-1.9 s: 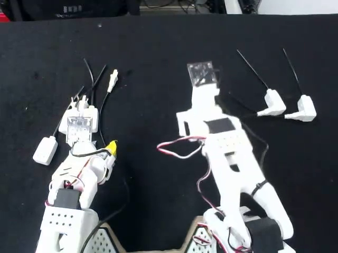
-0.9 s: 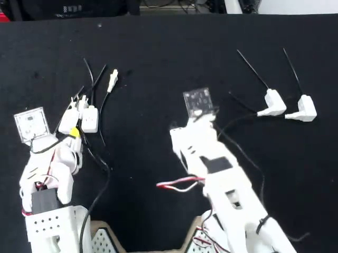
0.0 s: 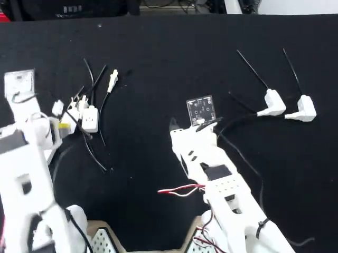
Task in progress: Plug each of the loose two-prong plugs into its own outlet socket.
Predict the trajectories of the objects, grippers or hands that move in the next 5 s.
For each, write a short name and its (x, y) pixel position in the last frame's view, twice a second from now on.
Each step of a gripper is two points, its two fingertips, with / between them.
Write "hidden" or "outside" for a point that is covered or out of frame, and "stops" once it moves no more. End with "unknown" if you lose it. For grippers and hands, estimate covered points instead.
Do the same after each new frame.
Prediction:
white outlet socket with black cord: (69, 121) (69, 121) (68, 120) (63, 116) (61, 114) hidden hidden (108, 134) (122, 149) (136, 164) (144, 169)
left gripper: (70, 125)/(59, 125) (78, 124)/(59, 121) (78, 123)/(60, 118) (75, 115)/(59, 111) (72, 113)/(57, 108) (62, 109)/(52, 106) (82, 112)/(69, 110) (119, 124)/(102, 122) (119, 133)/(98, 133) (120, 143)/(95, 144) (139, 149)/(117, 147)
right gripper: (173, 118)/(178, 120) (173, 118)/(178, 120) (173, 118)/(178, 120) (173, 118)/(178, 120) (173, 118)/(178, 120) (175, 117)/(180, 119) (182, 115)/(187, 117) (186, 114)/(192, 116) (186, 114)/(192, 116) (186, 114)/(192, 116) (203, 110)/(208, 113)

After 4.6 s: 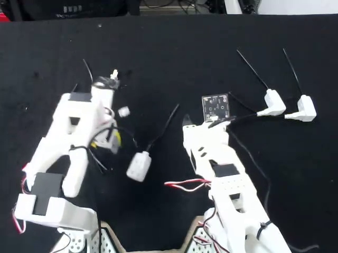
white outlet socket with black cord: (139, 167) (144, 169) (145, 170) (144, 169) (140, 168) (130, 167) (134, 167) (150, 167) (150, 167) (162, 163) (169, 162)
left gripper: (120, 145)/(94, 146) (143, 149)/(123, 146) (155, 141)/(144, 139) (157, 138)/(149, 137) (153, 137)/(144, 138) (132, 139)/(111, 144) (124, 145)/(108, 148) (145, 159)/(135, 159) (143, 164)/(134, 163) (153, 166)/(147, 164) (157, 143)/(151, 143)
right gripper: (186, 114)/(192, 116) (206, 110)/(211, 112) (209, 110)/(213, 112) (209, 110)/(213, 112) (209, 110)/(213, 112) (209, 110)/(213, 112) (209, 110)/(213, 112) (209, 110)/(213, 112) (210, 110)/(215, 113) (216, 109)/(221, 112) (220, 108)/(224, 111)

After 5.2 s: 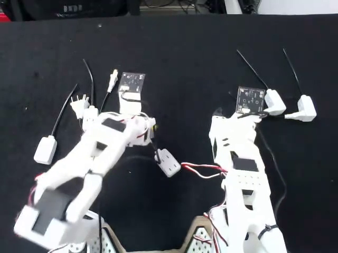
white outlet socket with black cord: (168, 162) (160, 170) (152, 177) (152, 177) (170, 164) (174, 157) (173, 159) stops
left gripper: (155, 129)/(149, 130) (141, 129)/(134, 131) (127, 130)/(120, 132) (134, 170)/(128, 169) (170, 170)/(164, 168) (164, 154)/(158, 153) (146, 144)/(140, 143) (128, 133)/(122, 133) (107, 118)/(99, 119) (79, 95)/(68, 99) (88, 87)/(74, 92)

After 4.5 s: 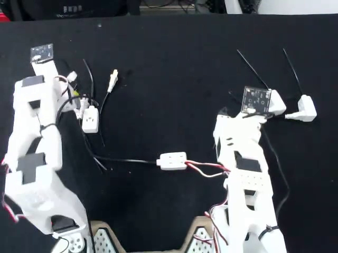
white outlet socket with black cord: (90, 120) (91, 120) (91, 120) (91, 121) (89, 123) (87, 124) (86, 125) hidden hidden (86, 125) (86, 125)
white two-prong plug with black cord: (83, 107) (83, 107) (83, 107) (83, 106) (82, 103) (81, 100) (81, 97) hidden hidden hidden (207, 172)
left gripper: (79, 95)/(68, 99) (88, 87)/(74, 92) (93, 90)/(78, 94) (96, 99)/(79, 101) (93, 97)/(79, 99) (90, 95)/(80, 97) (91, 96)/(83, 97) (108, 109)/(100, 109) (139, 121)/(132, 121) (170, 125)/(161, 123) (159, 122)/(148, 118)
right gripper: (225, 107)/(230, 110) (225, 107)/(230, 110) (225, 107)/(230, 110) (225, 107)/(230, 110) (225, 107)/(230, 110) (225, 107)/(230, 110) (226, 107)/(231, 110) (230, 106)/(235, 109) (245, 117)/(255, 121) (255, 140)/(272, 143) (233, 151)/(250, 153)

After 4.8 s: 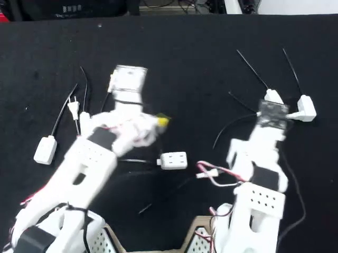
white two-prong plug with black cord: (208, 173) (205, 171) (203, 168) (194, 157) hidden hidden hidden hidden hidden hidden hidden
left gripper: (170, 121)/(157, 115) (144, 125)/(135, 121) (118, 130)/(112, 127) stops
right gripper: (240, 148)/(259, 150) (222, 156)/(236, 157) (203, 165)/(213, 163) (192, 157)/(199, 154) (186, 155)/(193, 152) (185, 150)/(192, 147) (206, 132)/(212, 127) (209, 136)/(215, 130) (201, 156)/(207, 150) (203, 161)/(208, 155) (204, 165)/(209, 159)

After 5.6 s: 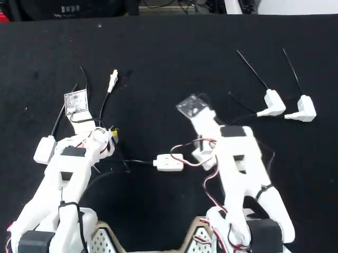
left gripper: (118, 130)/(112, 127) (117, 126)/(111, 125) (120, 127)/(102, 129) (132, 132)/(111, 132) (134, 131)/(113, 130) (133, 131)/(112, 130) (133, 131)/(112, 130) (132, 130)/(112, 130) (125, 129)/(104, 130) (115, 127)/(96, 130) (108, 125)/(89, 131)
right gripper: (202, 151)/(208, 145) (157, 160)/(163, 153) (139, 160)/(144, 153) (143, 162)/(148, 155) (141, 159)/(146, 151) (138, 158)/(144, 148) (138, 158)/(144, 148) (138, 158)/(144, 148) (150, 155)/(156, 147) (164, 152)/(171, 146) (175, 148)/(182, 143)

